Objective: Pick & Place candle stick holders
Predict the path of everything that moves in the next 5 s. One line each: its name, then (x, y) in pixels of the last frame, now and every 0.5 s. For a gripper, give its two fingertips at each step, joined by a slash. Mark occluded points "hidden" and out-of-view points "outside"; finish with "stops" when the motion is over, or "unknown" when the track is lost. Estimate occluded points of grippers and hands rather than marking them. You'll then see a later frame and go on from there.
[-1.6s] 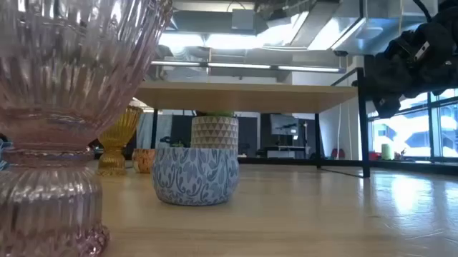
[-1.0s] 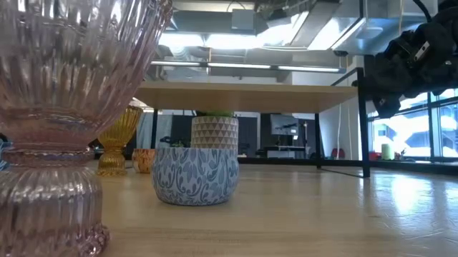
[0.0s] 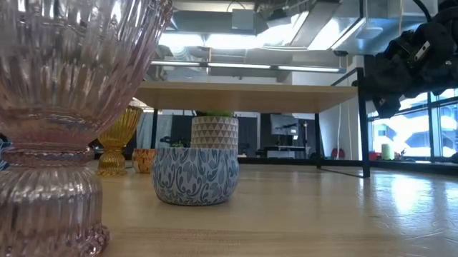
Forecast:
robot's left gripper: (122, 95)/(122, 95) (122, 95)/(122, 95) (122, 95)/(122, 95) (122, 95)/(122, 95) (123, 97)/(123, 97) (121, 63)/(121, 63) outside outside outside outside outside
robot's right gripper: (352, 85)/(352, 85) (352, 85)/(352, 85) (350, 73)/(350, 73) (348, 49)/(348, 49) (353, 26)/(353, 27) (363, 8)/(363, 8) outside outside outside outside outside

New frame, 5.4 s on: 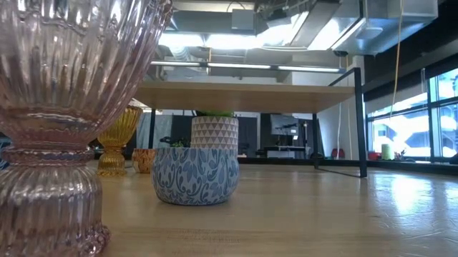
amber glass candle holder: (113, 139) (113, 139) (113, 139) (113, 139) (116, 137) (119, 134) (136, 70) (213, 2) (214, 29) (227, 42) (226, 48)
robot's left gripper: (46, 20)/(46, 20) (51, 74)/(73, 70) (77, 105)/(103, 99) (91, 113)/(113, 109) (73, 116)/(86, 115) (83, 128)/(87, 127) (98, 10)/(101, 8) outside (193, 46)/(194, 45) (212, 49)/(213, 47) (209, 42)/(209, 40)
robot's right gripper: outside outside outside outside outside outside outside outside outside outside/(288, 7) (281, 8)/(285, 14)

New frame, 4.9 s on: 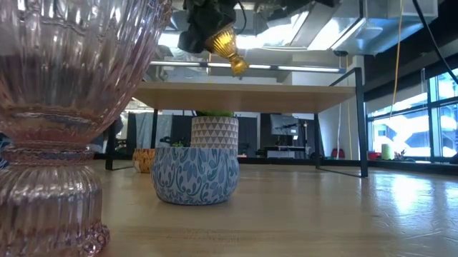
amber glass candle holder: (226, 48) hidden hidden (197, 1) hidden hidden hidden hidden hidden hidden hidden
robot's left gripper: (211, 48)/(212, 46) outside outside outside outside outside outside outside outside outside outside
robot's right gripper: (281, 8)/(285, 15) (282, 3)/(286, 11) outside outside outside outside outside outside outside outside outside

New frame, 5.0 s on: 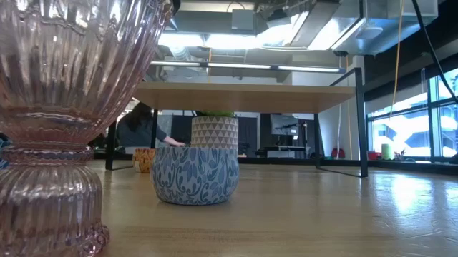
amber glass candle holder: hidden hidden hidden hidden (238, 17) (252, 47) (248, 48) (253, 38) (277, 38) (303, 55) (296, 69)
robot's left gripper: outside outside outside outside outside outside outside outside outside outside (209, 5)/(210, 0)
robot's right gripper: outside outside outside outside outside (254, 25)/(254, 27) (258, 27)/(258, 27) (260, 22)/(261, 23) (276, 8)/(276, 10) (312, 31)/(311, 32) (299, 52)/(299, 52)

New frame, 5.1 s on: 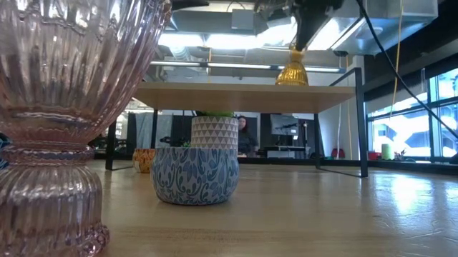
amber glass candle holder: (293, 71) (290, 78) (289, 77) (289, 77) (288, 76) (288, 77) (287, 77) (286, 77) (286, 77) (286, 77) (281, 78)
robot's left gripper: (209, 2)/outside (208, 1)/outside (208, 3)/outside outside outside outside outside stops
robot's right gripper: (297, 52)/(296, 52) (289, 64)/(289, 64) (284, 56)/(282, 56) (280, 7)/(282, 12) (307, 39)/(307, 39) (306, 67)/(306, 68) (287, 68)/(287, 68) (271, 62)/(271, 62) (316, 60)/(316, 60) (307, 73)/(307, 73) (290, 69)/(290, 69)

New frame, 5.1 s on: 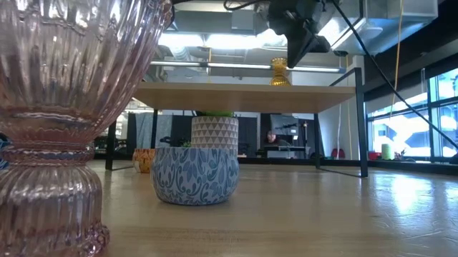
amber glass candle holder: (280, 78) (275, 79) (263, 79) (252, 79) (245, 79) stops
robot's right gripper: (288, 69)/(288, 69) (286, 77)/(286, 77) (280, 96)/(280, 96) (263, 88)/(263, 88) (253, 83)/(254, 83) (247, 78)/(247, 79) (266, 28)/(266, 28) outside outside outside outside

